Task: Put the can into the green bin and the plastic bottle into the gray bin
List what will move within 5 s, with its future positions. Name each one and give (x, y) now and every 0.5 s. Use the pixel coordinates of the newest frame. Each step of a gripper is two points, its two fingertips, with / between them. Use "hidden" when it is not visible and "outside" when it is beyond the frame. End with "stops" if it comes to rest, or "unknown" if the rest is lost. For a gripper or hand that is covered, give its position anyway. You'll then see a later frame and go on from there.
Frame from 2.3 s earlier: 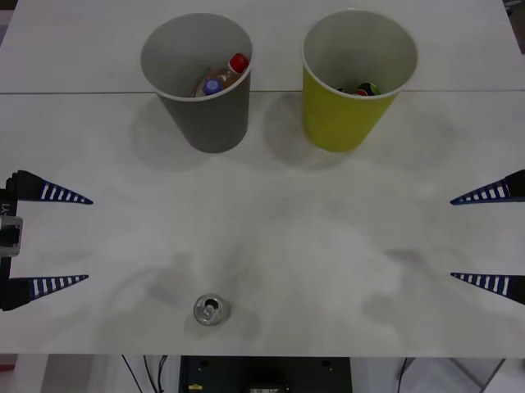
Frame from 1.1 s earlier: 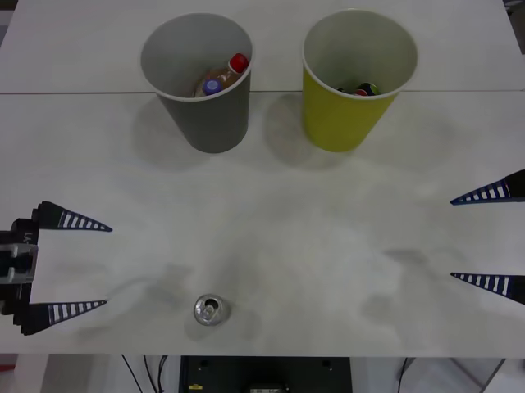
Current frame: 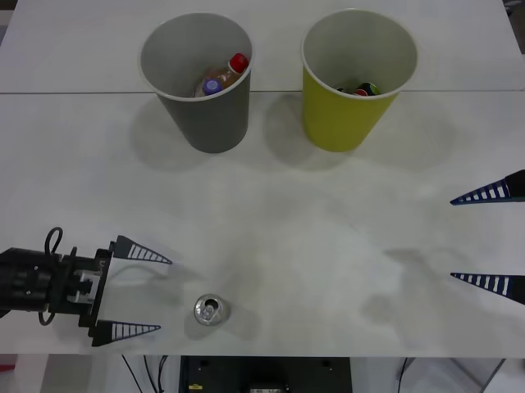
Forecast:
black and green drink can: (212, 310) (212, 310) (212, 310) (212, 310) (214, 307) (219, 301) (216, 282) (208, 253) (212, 220) (243, 154) (275, 88)
robot's left gripper: (158, 325)/(168, 266) (187, 333)/(193, 273) (211, 336)/(215, 277) (229, 337)/(233, 278) (237, 325)/(239, 285) (241, 306)/(241, 302) (235, 293)/(235, 288) (222, 258)/(222, 254) (223, 228)/(222, 223) (237, 179)/(235, 175) (285, 92)/(283, 88)

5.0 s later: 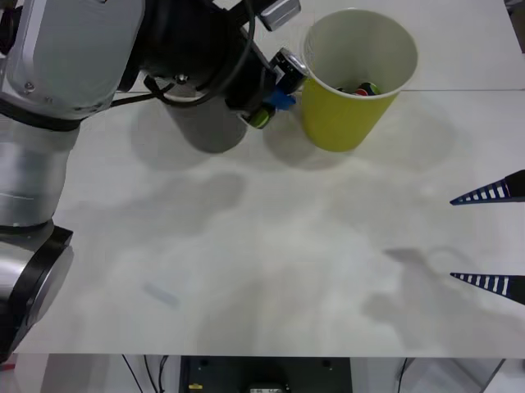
black and green drink can: (275, 88) (318, 48) (354, 18) (343, 52) (331, 86) stops
robot's left gripper: (285, 92)/(283, 88) (343, 30)/(339, 27) outside (393, 10)/outside (380, 34)/outside (306, 39)/(270, 3) (220, 54)/(188, 14) (162, 100)/(139, 50) (118, 169)/(110, 107) (94, 233)/(100, 166) (80, 268)/(94, 200)

